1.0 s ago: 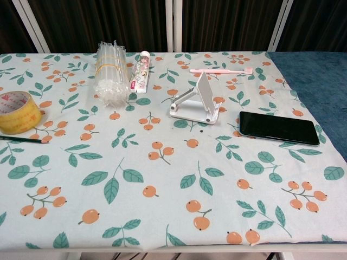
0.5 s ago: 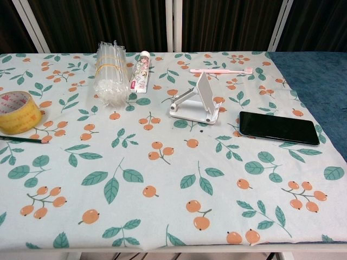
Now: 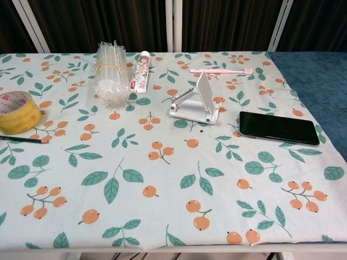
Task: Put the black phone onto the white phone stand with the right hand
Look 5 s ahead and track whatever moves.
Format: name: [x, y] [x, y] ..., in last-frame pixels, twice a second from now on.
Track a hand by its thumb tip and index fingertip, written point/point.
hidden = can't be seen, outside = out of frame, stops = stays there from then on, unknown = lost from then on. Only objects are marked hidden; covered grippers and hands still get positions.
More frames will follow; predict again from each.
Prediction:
black phone: [279, 128] [279, 128] [279, 128] [279, 128] [279, 128] [279, 128] [277, 127] [275, 122] [277, 112] [268, 86] [249, 44]
right robot hand: outside [346, 111]/[338, 64] [307, 129]/[295, 82] [279, 141]/[270, 95] [271, 144]/[262, 109] [271, 145]/[263, 114] [269, 141]/[262, 113] [267, 135]/[261, 108] [269, 124]/[264, 97] [261, 97]/[259, 68] [242, 57]/[245, 23]

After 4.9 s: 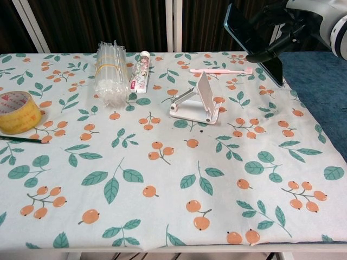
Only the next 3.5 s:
black phone: [254, 45] [228, 41] [218, 59] [211, 71] [208, 73] [209, 76] [208, 78] [205, 79]
right robot hand: [247, 58]/[249, 23] [221, 51]/[227, 23] [211, 68]/[216, 42] [202, 79]/[208, 53] [200, 81]/[206, 56] [200, 84]/[205, 58] [199, 86]/[205, 62] [197, 88]/[203, 63]

